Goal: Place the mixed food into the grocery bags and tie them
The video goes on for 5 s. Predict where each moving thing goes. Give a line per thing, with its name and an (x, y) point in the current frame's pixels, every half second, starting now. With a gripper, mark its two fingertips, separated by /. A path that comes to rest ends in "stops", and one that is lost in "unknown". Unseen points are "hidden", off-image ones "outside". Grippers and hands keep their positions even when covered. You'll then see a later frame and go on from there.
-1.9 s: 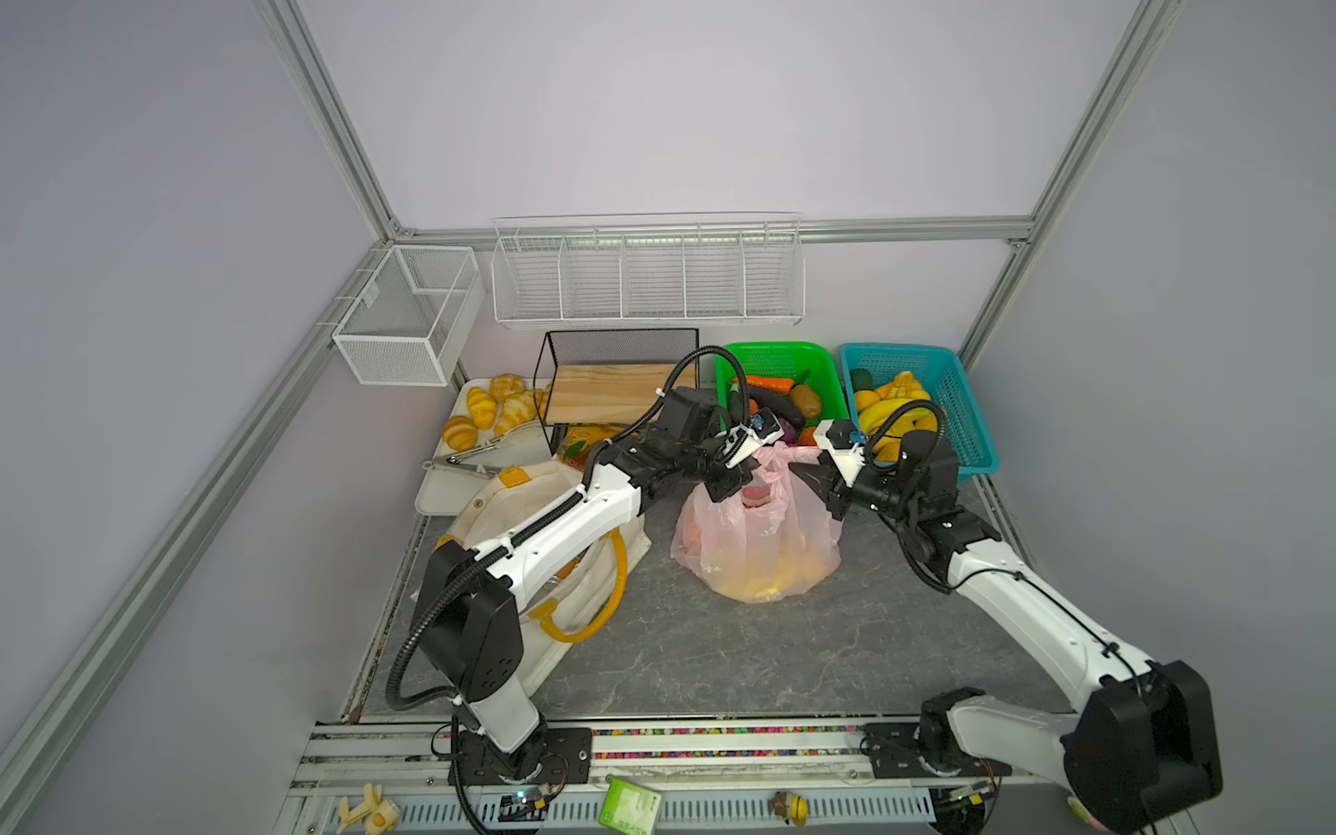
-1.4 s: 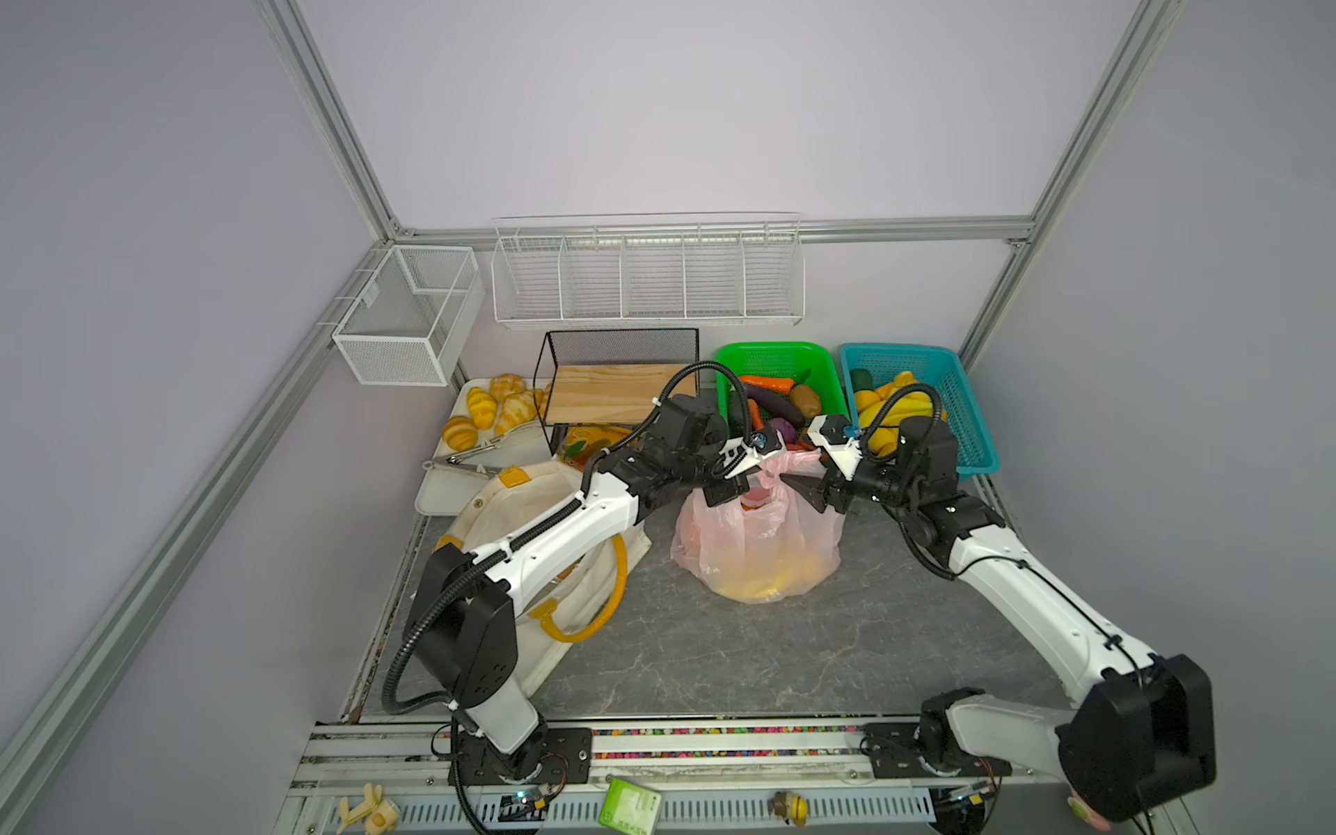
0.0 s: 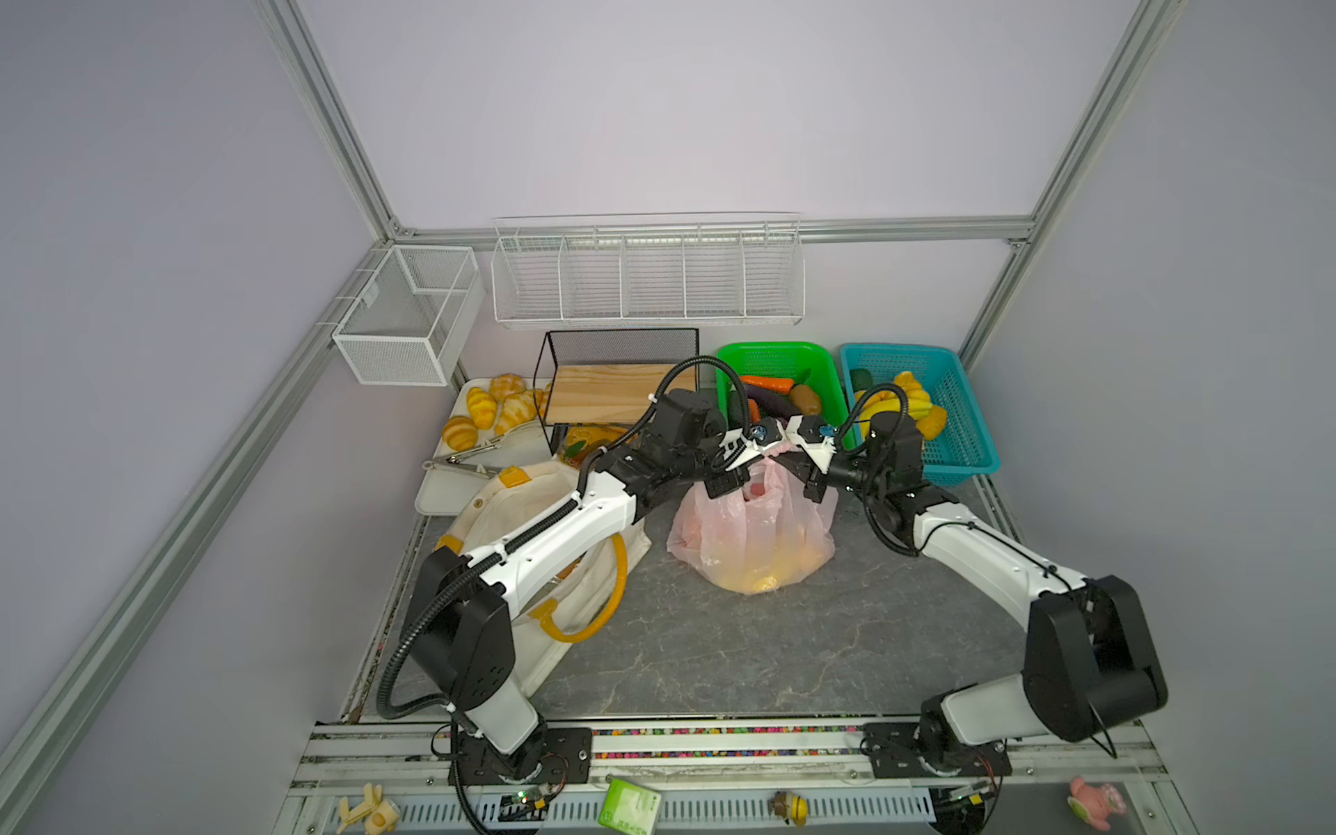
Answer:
pink plastic bag of food: (751, 526) (753, 522) (756, 506) (753, 514) (771, 534) (774, 540) (768, 534) (779, 539) stops
left gripper: (751, 472)/(756, 476) (753, 466)/(758, 470) (756, 450)/(760, 454) (766, 451)/(770, 458) (804, 484)/(810, 494) (797, 517)/(811, 526) (764, 497)/(777, 507) (802, 509)/(816, 520) (762, 495)/(772, 507) (765, 502)/(775, 513) (783, 514)/(794, 523)
right gripper: (779, 455)/(777, 459) (784, 453)/(782, 457) (785, 449)/(783, 455) (787, 449)/(785, 455) (806, 463)/(804, 467) stops

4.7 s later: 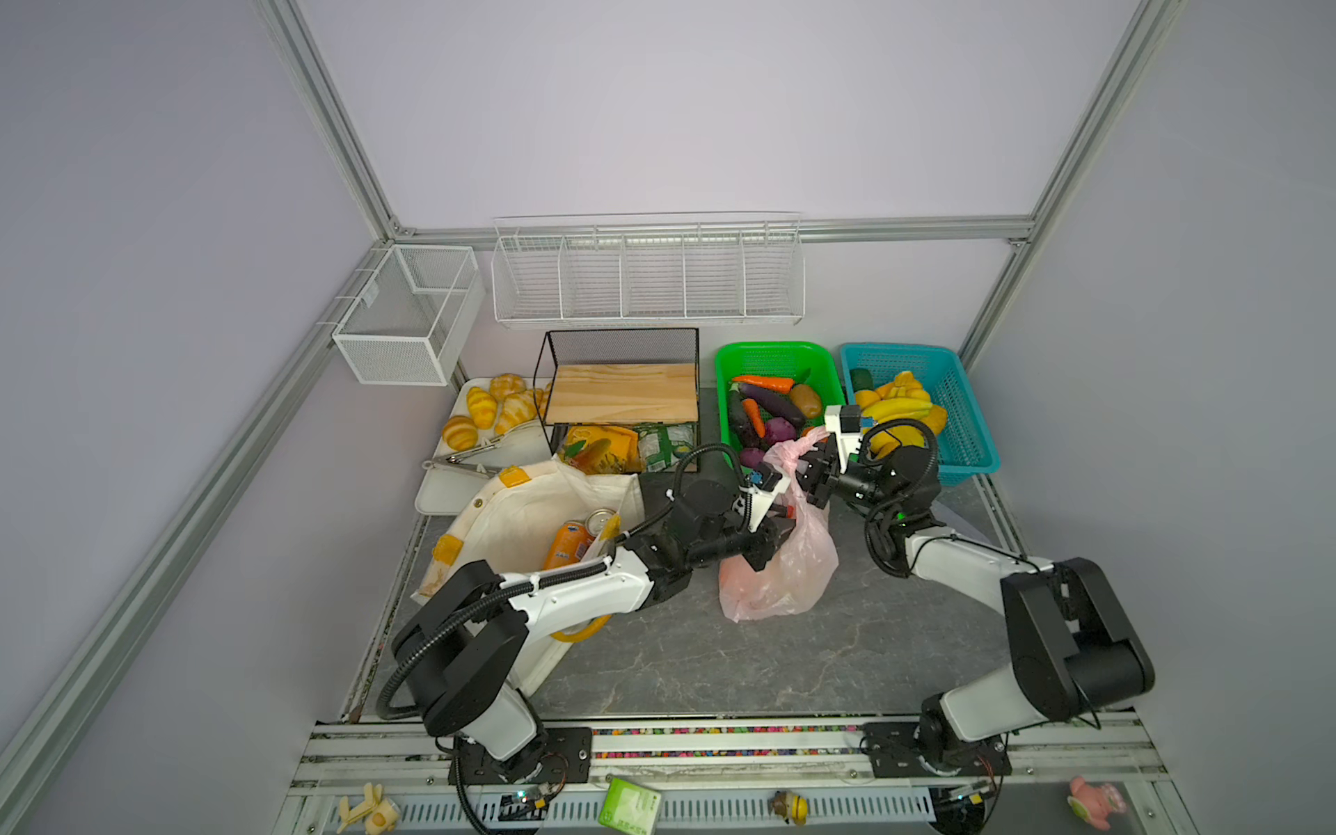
left gripper: (785, 514)/(795, 524) (781, 514)/(794, 522) (745, 503)/(751, 514) (764, 480)/(766, 491) stops
right gripper: (799, 463)/(797, 470) (796, 463)/(794, 473) (791, 466)/(787, 480) (787, 468)/(783, 482) (787, 468)/(783, 484) (787, 468)/(783, 484) (785, 470)/(780, 486) (785, 465)/(783, 478) (791, 443)/(792, 455) (791, 432)/(791, 441) (794, 433)/(794, 439)

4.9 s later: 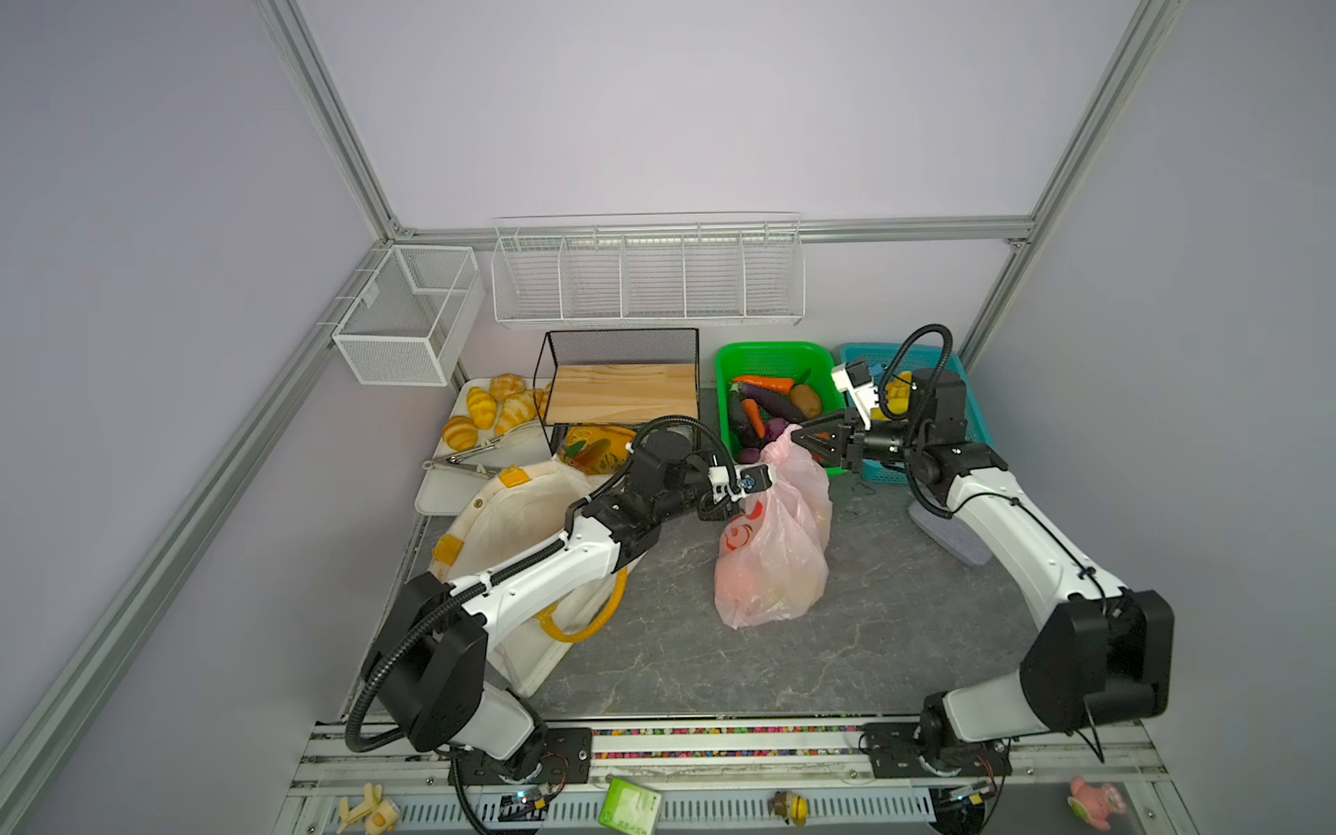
left gripper: (766, 486)/(768, 491) (764, 484)/(766, 488) (760, 482)/(762, 486) (754, 480)/(756, 484) (748, 485)/(750, 489) (748, 485)/(750, 489) (755, 482)/(757, 486) (750, 480)/(752, 484) (746, 485)/(748, 489) (727, 471)/(736, 482) (693, 494)/(703, 504)
right gripper: (791, 432)/(791, 438) (802, 436)/(802, 443) (810, 440)/(810, 447) (827, 447)/(827, 453) (837, 456)/(837, 462) (830, 457)/(830, 463) (828, 456)/(828, 462) (860, 479)/(860, 486) (886, 504)/(886, 510) (864, 487)/(866, 512) (842, 486)/(849, 517)

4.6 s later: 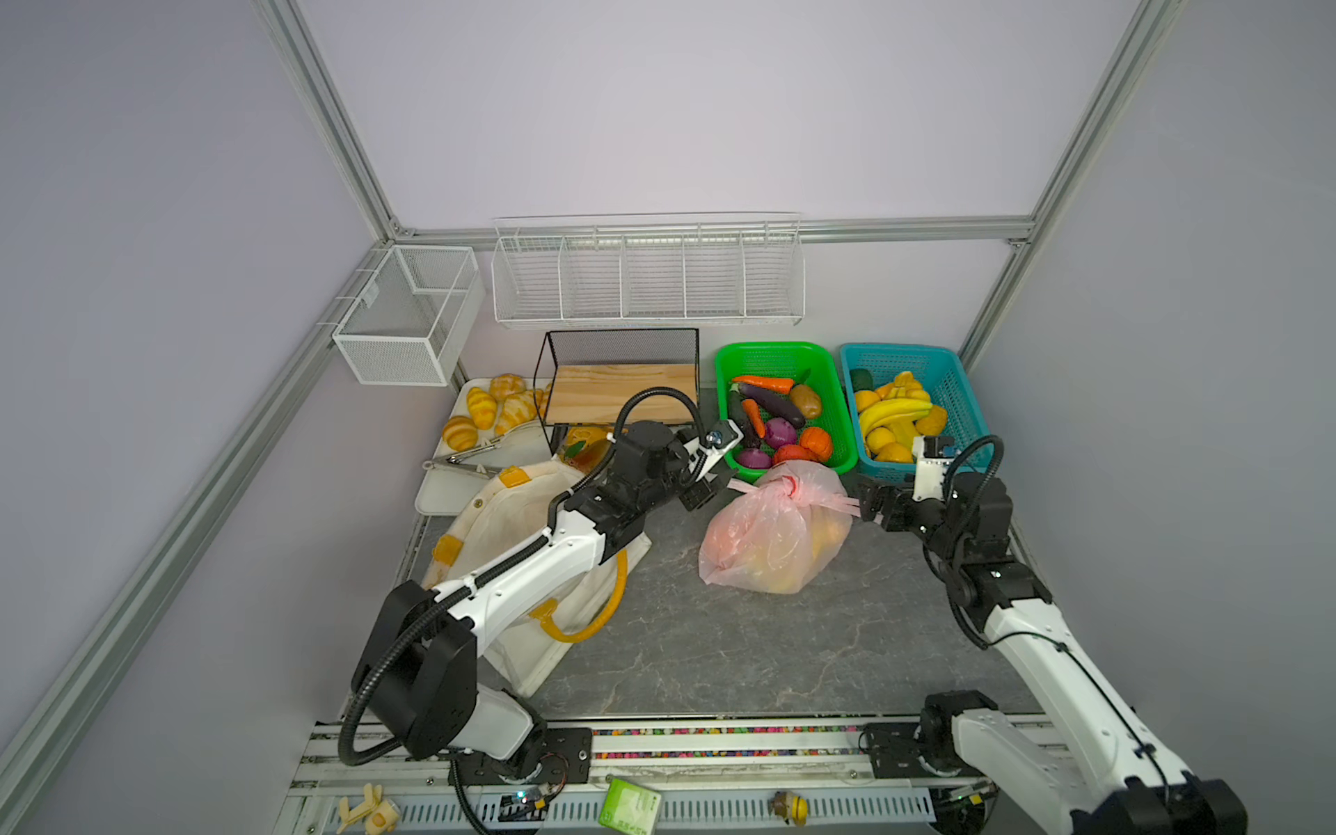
pink plastic bag of food: (774, 530) (773, 530) (771, 530) (770, 530) (771, 530) (772, 530) (772, 532) (783, 525) (800, 502) (820, 457) (781, 446)
white tote bag with yellow handles: (532, 566) (532, 566) (532, 566) (537, 568) (573, 581) (623, 584) (627, 583) (631, 582) (636, 580) (646, 574) (650, 570)
left gripper: (722, 468)/(733, 480) (686, 501)/(696, 510) (649, 534)/(660, 539) (640, 540)/(650, 545) (682, 536)/(688, 540) (716, 516)/(721, 520) (720, 516)/(724, 520) (724, 516)/(728, 520) (721, 509)/(726, 514) (709, 491)/(716, 499) (661, 493)/(666, 504)
right gripper: (858, 482)/(860, 511) (838, 487)/(846, 518) (818, 493)/(832, 525) (810, 496)/(826, 529) (805, 502)/(822, 536) (786, 497)/(802, 530) (764, 497)/(776, 530) (790, 493)/(795, 517) (823, 470)/(825, 485) (851, 419)/(854, 430) (814, 395)/(815, 403)

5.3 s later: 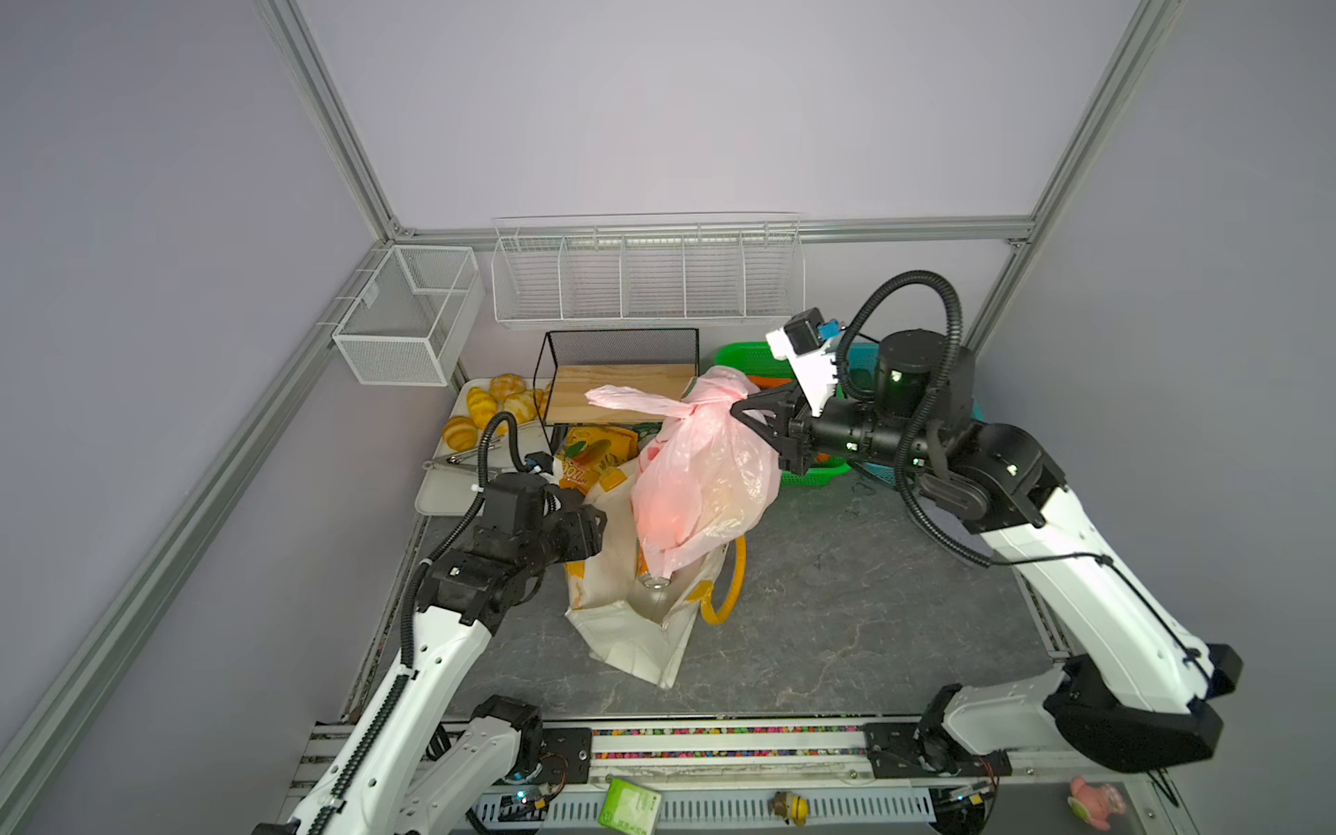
pink plastic bag of food: (704, 470) (675, 507) (672, 530) (668, 548) (664, 551) (664, 554) (664, 556) (662, 551) (665, 547) (678, 542) (712, 542)
white tote bag with yellow handles: (649, 570) (651, 570) (655, 568) (657, 568) (658, 568) (658, 568) (658, 568) (658, 568) (661, 565) (675, 560) (710, 564)
left gripper: (601, 514)/(601, 524) (593, 524)/(595, 533) (599, 524)/(601, 532) (596, 525)/(598, 534) (595, 526)/(597, 534) (595, 526)/(597, 534) (595, 526)/(597, 534) (597, 524)/(599, 533) (603, 518)/(601, 535) (622, 512)/(606, 541) (660, 516)/(638, 546)
right gripper: (733, 405)/(733, 413) (697, 436)/(698, 445) (683, 468)/(685, 476) (663, 526)/(667, 534) (666, 536)/(674, 544) (636, 533)/(644, 541) (653, 537)/(662, 545) (680, 517)/(696, 534) (718, 519)/(730, 535) (751, 519)/(759, 531) (786, 508)/(792, 522)

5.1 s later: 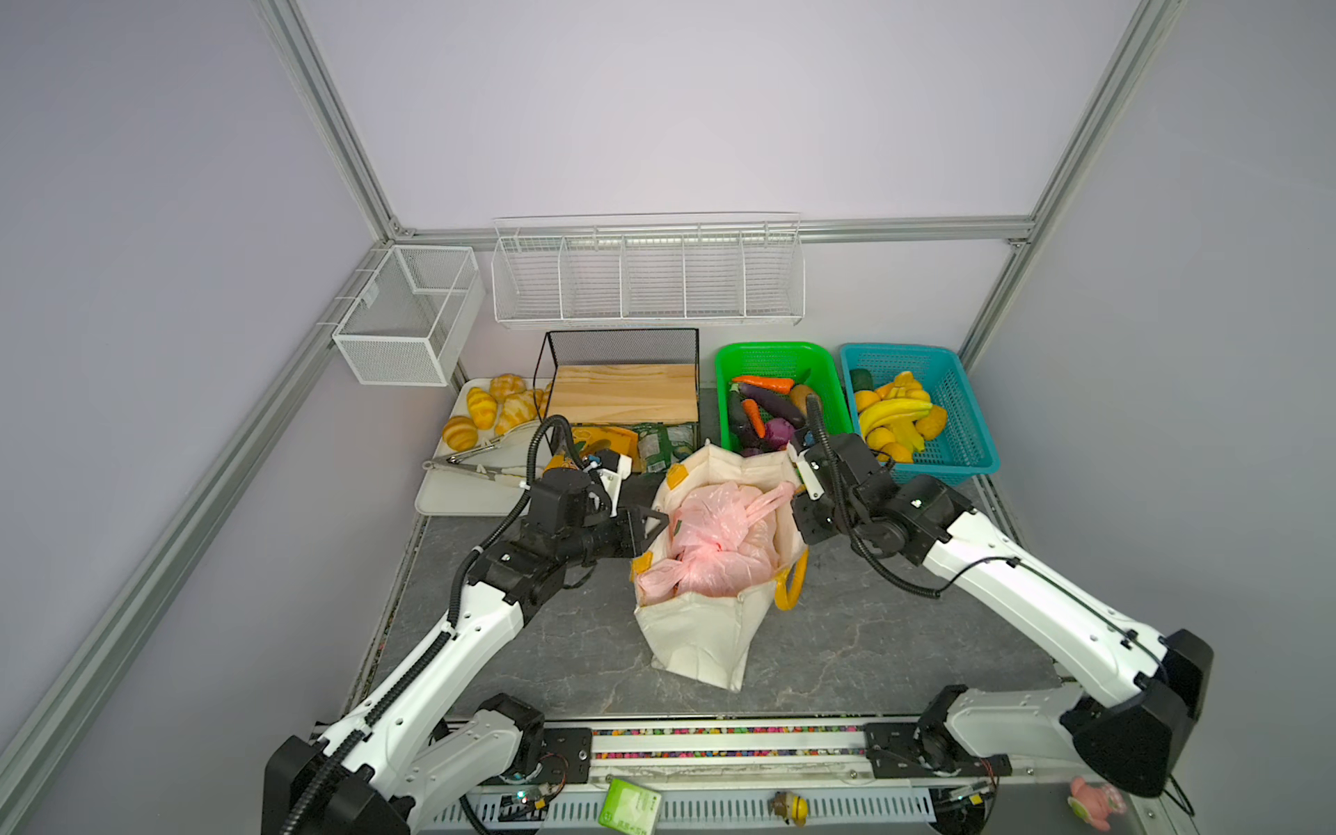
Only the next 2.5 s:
left gripper: (668, 518)/(645, 547) (633, 502)/(621, 529) (579, 494)/(585, 509) (544, 495)/(562, 502) (548, 504)/(568, 510) (549, 505)/(570, 511)
right gripper: (793, 505)/(799, 520) (810, 499)/(821, 530) (844, 501)/(851, 530) (866, 503)/(870, 529) stops

